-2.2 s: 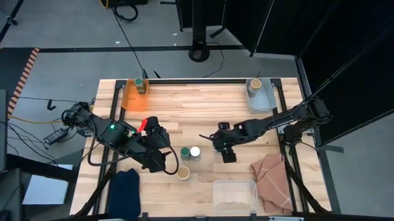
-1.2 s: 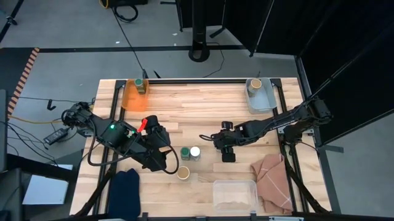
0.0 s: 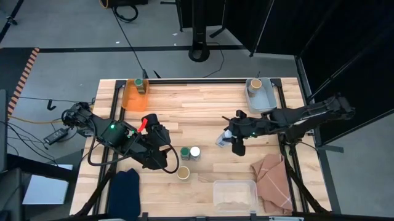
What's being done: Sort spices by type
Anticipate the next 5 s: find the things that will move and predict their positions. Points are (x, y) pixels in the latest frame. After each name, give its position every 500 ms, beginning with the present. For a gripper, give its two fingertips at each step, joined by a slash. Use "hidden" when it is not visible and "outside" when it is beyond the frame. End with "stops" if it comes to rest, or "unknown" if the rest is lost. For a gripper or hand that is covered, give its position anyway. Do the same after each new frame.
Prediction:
white-capped spice jar: (224, 139) (230, 154) (236, 172) (240, 183) hidden hidden hidden hidden hidden hidden (244, 181)
robot's right gripper: (223, 140)/(224, 131) (226, 155)/(224, 145) (236, 175)/(233, 164) (241, 188)/(237, 178) (243, 191)/(240, 182) (243, 190)/(239, 181) (243, 188)/(239, 178) (245, 191)/(240, 179) (244, 193)/(239, 178) (241, 191)/(235, 175) (226, 176)/(222, 161)

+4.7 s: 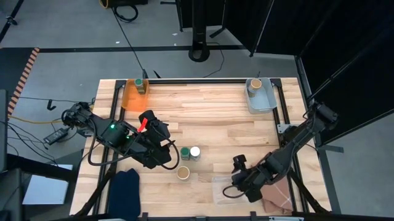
white-capped spice jar: (195, 153) (195, 153) (195, 153) (195, 153) (195, 153) (195, 153) (195, 153) hidden hidden (201, 143) (207, 137)
robot's right gripper: (238, 189)/(232, 173) (217, 167)/(215, 152) (201, 158)/(200, 142) (192, 158)/(192, 142) (191, 157)/(191, 142) (192, 159)/(191, 145) (192, 157)/(192, 147) (192, 154)/(192, 145) (193, 153)/(194, 145) (196, 149)/(197, 140) (202, 138)/(204, 129)

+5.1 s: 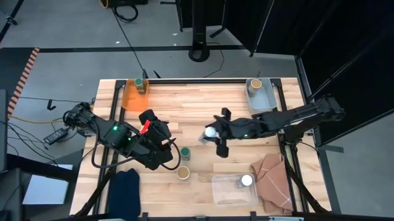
white-capped spice jar: (208, 135) (219, 151) (228, 169) (225, 178) (224, 184) (225, 186) (225, 187) (226, 184) stops
robot's left gripper: (169, 123)/(175, 138) (169, 123)/(175, 138) (169, 123)/(176, 138) (170, 123)/(177, 138) (170, 123)/(177, 138) (170, 123)/(178, 137) (171, 121)/(179, 135) (171, 118)/(179, 133) (171, 113)/(180, 126) stops
robot's right gripper: (205, 138)/(206, 128) (218, 155)/(216, 143) (228, 174)/(225, 163) (225, 185)/(222, 174) (223, 190)/(220, 180) (223, 192)/(218, 182) (223, 195)/(218, 186) (226, 190)/(221, 180) stops

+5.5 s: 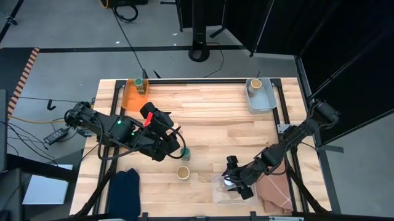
robot's left gripper: (171, 113)/(180, 126) (172, 114)/(181, 128) (176, 121)/(182, 136) (184, 137)/(186, 152) (187, 141)/(187, 155) (187, 142)/(187, 156) (188, 144)/(188, 157) (188, 144)/(188, 157) (184, 146)/(185, 159) (186, 146)/(187, 158) (186, 147)/(187, 155)
robot's right gripper: (227, 191)/(222, 176) (226, 186)/(221, 170) (235, 166)/(231, 151) (242, 158)/(239, 143) (244, 158)/(241, 144) stops

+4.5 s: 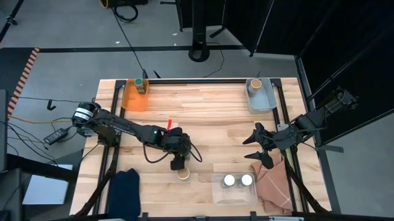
green-capped spice jar: (185, 153) (185, 153) hidden hidden hidden hidden hidden hidden hidden hidden (140, 96)
robot's left gripper: (186, 146)/(187, 158) (186, 147)/(187, 155) (188, 138)/(192, 145) (176, 110)/(181, 115) (144, 82)/(151, 85) (134, 85)/(141, 87) (132, 90)/(140, 90) (134, 90)/(141, 90) (136, 94)/(143, 94) (134, 94)/(145, 95) (137, 92)/(148, 93)

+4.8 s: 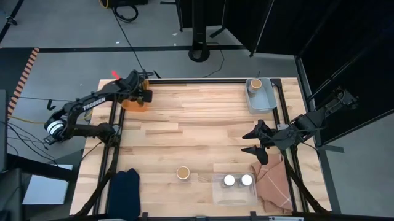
robot's left gripper: (134, 95)/(146, 96) (139, 87)/(150, 90) (163, 109)/(169, 117) (178, 139)/(179, 153) (180, 157)/(180, 172) (180, 142)/(181, 158) (171, 121)/(176, 137) (167, 118)/(172, 135) (157, 113)/(162, 129) stops
robot's right gripper: (242, 150)/(243, 138) (242, 151)/(243, 138) (242, 151)/(243, 138) (242, 151)/(243, 138) (242, 151)/(243, 138) (222, 154)/(222, 140) (198, 168)/(197, 153) (177, 182)/(177, 164) (178, 180)/(179, 163) stops

